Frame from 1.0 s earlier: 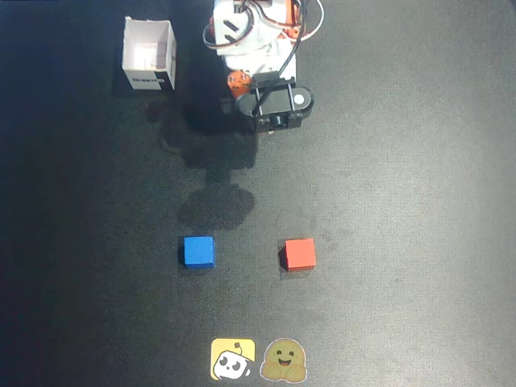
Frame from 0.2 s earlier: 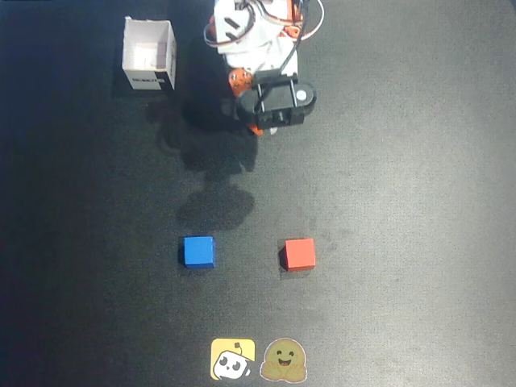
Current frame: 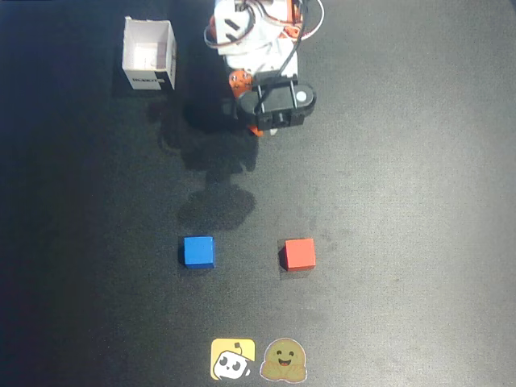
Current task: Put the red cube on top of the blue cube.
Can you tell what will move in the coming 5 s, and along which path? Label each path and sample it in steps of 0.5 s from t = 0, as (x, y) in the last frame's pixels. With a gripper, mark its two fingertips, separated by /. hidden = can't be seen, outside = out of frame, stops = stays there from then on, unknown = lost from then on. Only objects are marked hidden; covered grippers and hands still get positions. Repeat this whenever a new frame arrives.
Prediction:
red cube: (300, 255) (300, 255) (300, 255) (300, 255) (300, 255) (300, 255) (300, 255) (300, 255) (299, 255) (290, 244) (242, 225)
gripper: (262, 140)/(262, 137) (262, 141)/(262, 138) (265, 139)/(264, 136) (271, 148)/(269, 137) (291, 219)/(285, 195) (311, 261)/(306, 236) (316, 270)/(311, 240) (316, 271)/(313, 243) (316, 274)/(315, 256) (312, 265)/(311, 247) (261, 251)/(265, 232)

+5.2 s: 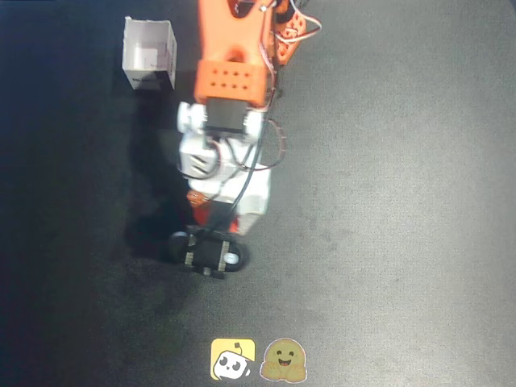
red cube: (219, 217) (187, 213) (178, 218) (185, 232) (189, 240) (191, 247) stops
gripper: (229, 244)/(235, 226) (187, 232)/(196, 214) (179, 241)/(189, 223) (197, 253)/(206, 235) (196, 266)/(205, 247) (194, 268)/(205, 246) (194, 269)/(206, 247) (192, 241)/(204, 222) (230, 185)/(230, 185) (249, 155)/(249, 155) (253, 149)/(253, 149)

